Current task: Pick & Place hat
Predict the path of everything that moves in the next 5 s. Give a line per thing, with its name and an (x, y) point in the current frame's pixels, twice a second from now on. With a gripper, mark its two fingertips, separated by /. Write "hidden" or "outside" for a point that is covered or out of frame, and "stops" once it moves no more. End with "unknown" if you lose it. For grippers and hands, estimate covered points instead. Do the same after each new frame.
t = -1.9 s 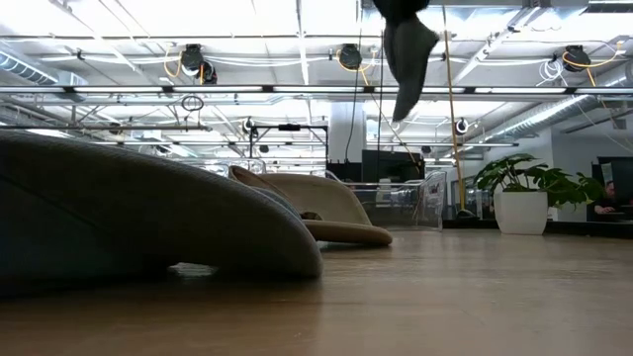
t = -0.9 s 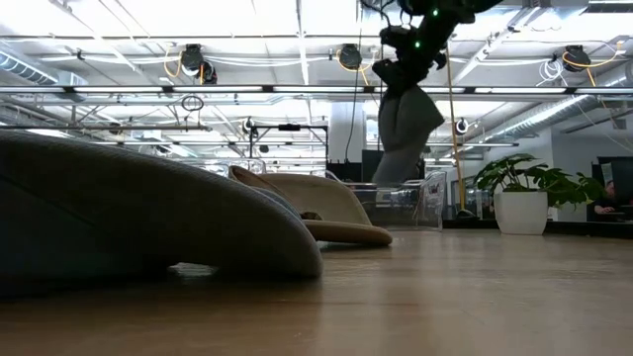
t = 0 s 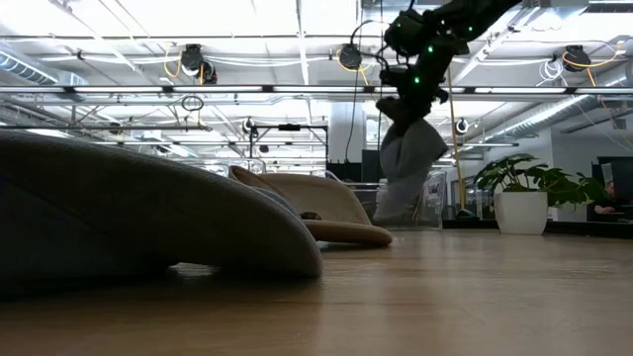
robot's right gripper: (399, 134)/(399, 133) (397, 124)/(405, 121) (392, 62)/(404, 66) outside/(379, 14) outside outside outside outside outside outside outside

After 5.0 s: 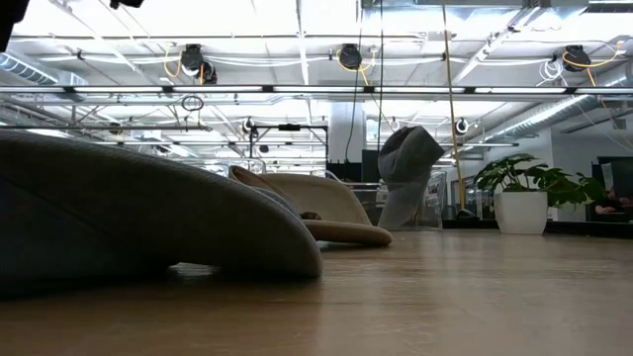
grey baseball cap: (133, 215) (133, 215) (137, 220) (137, 218) (134, 205) (201, 92) (183, 5) (213, 4) (258, 1) hidden (222, 1)

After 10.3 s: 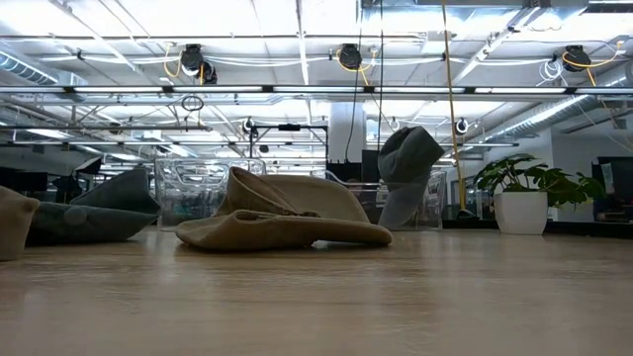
grey baseball cap: hidden hidden hidden hidden hidden (356, 7) (364, 31) (372, 55) (372, 114) (370, 145) (382, 166)
robot's right gripper: outside outside outside outside outside outside outside (358, 22)/(358, 22) (351, 80)/(352, 80) (357, 104)/(357, 104) (374, 127)/(374, 127)

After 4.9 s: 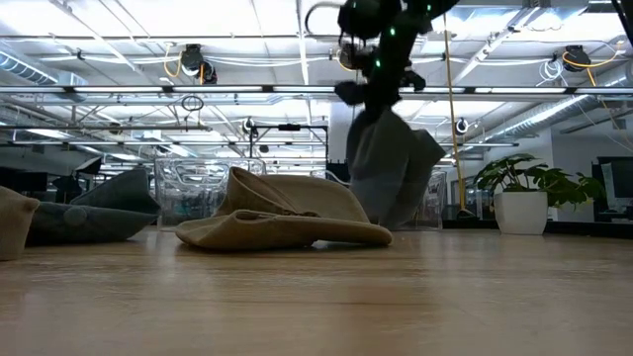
grey baseball cap: (381, 164) (384, 171) (384, 171) (384, 173) stops
robot's left gripper: outside outside outside outside outside outside outside outside outside (117, 39)/outside (90, 75)/(97, 44)
robot's right gripper: (373, 122)/(373, 122) (371, 117)/(378, 116) (338, 89)/(349, 90) (339, 128)/(340, 128) (390, 153)/(390, 153) (361, 86)/(361, 86) (350, 9)/(354, 15) outside outside outside outside

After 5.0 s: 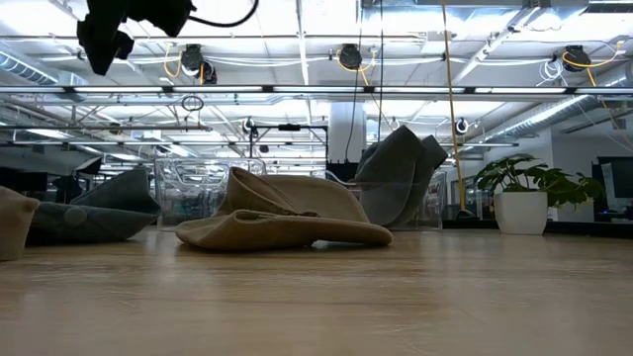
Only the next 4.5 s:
dark grey baseball cap: (84, 213) (84, 213) (84, 213) (84, 213) (84, 213) (85, 212) (83, 194) (86, 121) (140, 60) (208, 15)
robot's left gripper: (90, 75)/(97, 44) (73, 107)/(87, 97) (78, 148)/(91, 155) (58, 205)/(67, 226) (38, 231)/(41, 244) (37, 237)/(37, 238) (42, 196)/(42, 196) (107, 59)/(107, 59) outside outside

